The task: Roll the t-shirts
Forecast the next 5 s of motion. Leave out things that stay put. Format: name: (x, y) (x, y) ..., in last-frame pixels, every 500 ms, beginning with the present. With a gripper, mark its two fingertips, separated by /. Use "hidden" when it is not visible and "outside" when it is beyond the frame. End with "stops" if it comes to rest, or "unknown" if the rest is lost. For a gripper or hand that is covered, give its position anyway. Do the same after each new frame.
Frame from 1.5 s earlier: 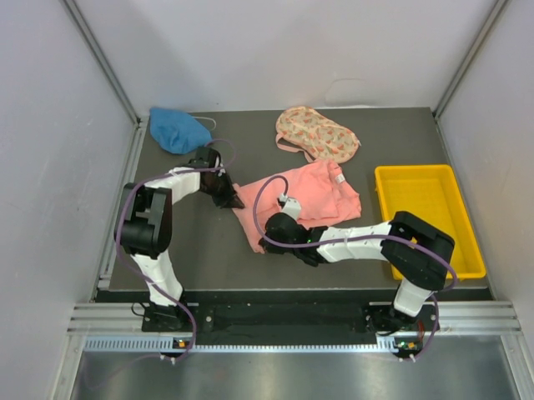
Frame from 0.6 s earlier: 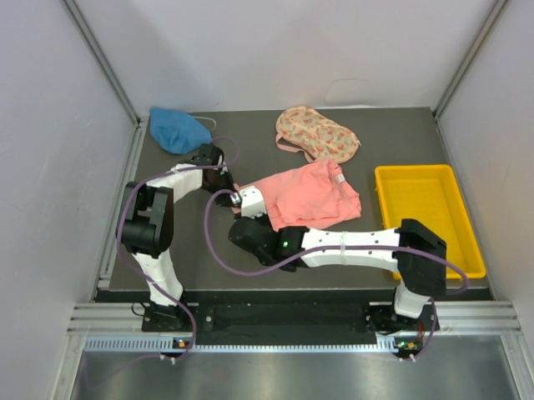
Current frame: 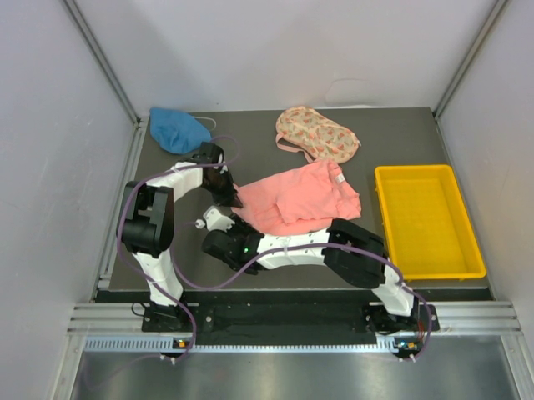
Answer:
robot's left gripper: (241, 206)/(241, 206) (241, 206)/(241, 206) (241, 206)/(241, 206) (241, 205)/(244, 203) (237, 190)/(240, 187) (246, 202)/(246, 201) (252, 206)/(253, 206) (253, 205)/(253, 205) (252, 205)/(252, 205) (251, 205)/(252, 204) (252, 191)/(256, 188)
robot's right gripper: (239, 234)/(248, 224) (245, 241)/(255, 230) (247, 244)/(257, 235) (256, 235)/(263, 234) (260, 232)/(264, 233) (259, 231)/(262, 234) (258, 230)/(263, 234) (251, 232)/(266, 231) (247, 232)/(262, 224) (257, 233)/(261, 230) (272, 228)/(276, 228)

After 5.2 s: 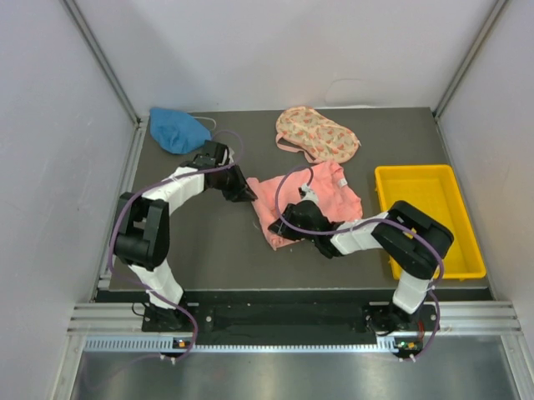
robot's left gripper: (255, 198)/(256, 198) (259, 204)/(260, 203) (261, 202)/(262, 202) (261, 203)/(262, 202) (260, 203)/(261, 202) (261, 202)/(262, 202) (261, 202)/(265, 200) (259, 195)/(267, 189) (254, 192)/(261, 186) (267, 195)/(272, 191) (278, 196)/(283, 193)
robot's right gripper: (270, 227)/(273, 228) (266, 227)/(273, 230) (259, 227)/(275, 224) (257, 225)/(270, 215) (252, 230)/(262, 218) (257, 229)/(268, 217) (260, 230)/(272, 221) (267, 230)/(280, 224) (277, 222)/(287, 223) (281, 219)/(285, 223) (281, 217)/(291, 223)

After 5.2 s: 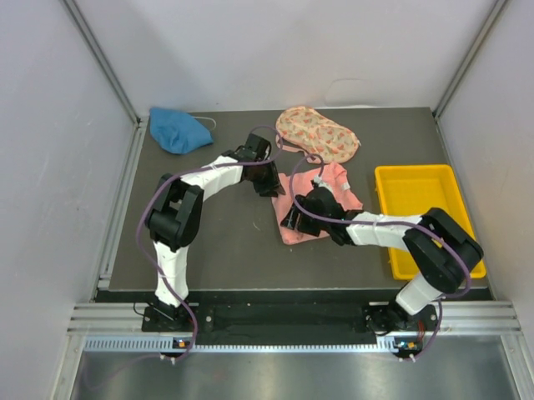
robot's right gripper: (282, 224)/(297, 228) (286, 238)/(298, 239) (293, 240)/(295, 241) (287, 242)/(288, 243) (285, 243)/(298, 248) (277, 229)/(294, 226) (277, 223)/(291, 217) (271, 223)/(285, 213) (274, 225)/(286, 215) (282, 225)/(292, 218) (290, 226)/(300, 223)

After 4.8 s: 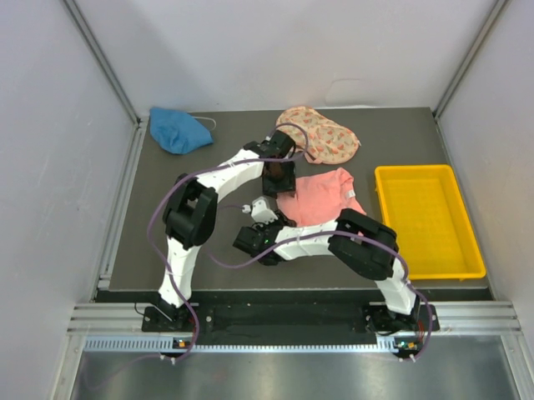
pink t-shirt: (322, 207) (328, 208) (319, 214) (301, 219) (300, 219) (301, 219) stops
robot's left gripper: (277, 197)/(292, 195) (262, 185)/(277, 180) (265, 202)/(278, 196) (265, 209)/(275, 205) (276, 203)/(282, 200) stops
robot's right gripper: (286, 225)/(294, 222) (296, 224)/(306, 224) (287, 227)/(294, 229) (276, 235)/(279, 237) (276, 235)/(279, 238) (277, 236)/(288, 240) (267, 229)/(287, 225) (267, 240)/(282, 229) (260, 248)/(273, 234) (270, 246)/(283, 234) (281, 243)/(292, 235)

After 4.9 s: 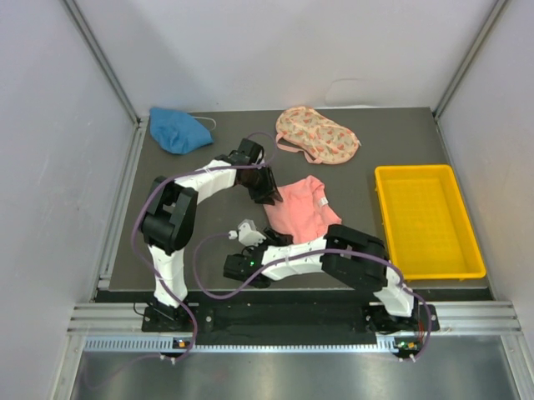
robot's left gripper: (274, 203)/(281, 200) (273, 198)/(287, 191) (274, 190)/(282, 186) (294, 203)/(297, 201) (299, 205)/(301, 204) (298, 205)/(301, 204) (298, 205)/(301, 204) (298, 205)/(306, 201) (293, 196)/(301, 192) (285, 202)/(292, 199) (291, 206)/(296, 204)
robot's right gripper: (279, 244)/(290, 235) (286, 241)/(300, 236) (293, 234)/(304, 235) (296, 232)/(305, 237) (300, 234)/(314, 239) (287, 232)/(307, 226) (294, 242)/(307, 231) (302, 242)/(316, 235) (305, 234)/(318, 234) (293, 236)/(302, 239) (291, 236)/(297, 241)

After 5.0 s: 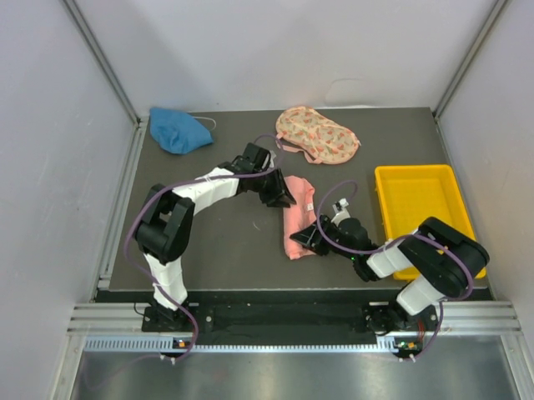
robot's left gripper: (291, 205)/(295, 203) (296, 209)/(299, 207) (296, 210)/(300, 208) (296, 209)/(301, 207) (298, 206)/(306, 204) (299, 211)/(302, 209) stops
robot's right gripper: (291, 236)/(297, 241) (297, 236)/(307, 241) (285, 235)/(304, 232) (292, 243)/(303, 238) (303, 243)/(313, 243) (302, 243)/(311, 243) (296, 240)/(313, 243) (299, 230)/(325, 236) (300, 225)/(324, 233) (303, 223)/(327, 230) (297, 220)/(319, 226)

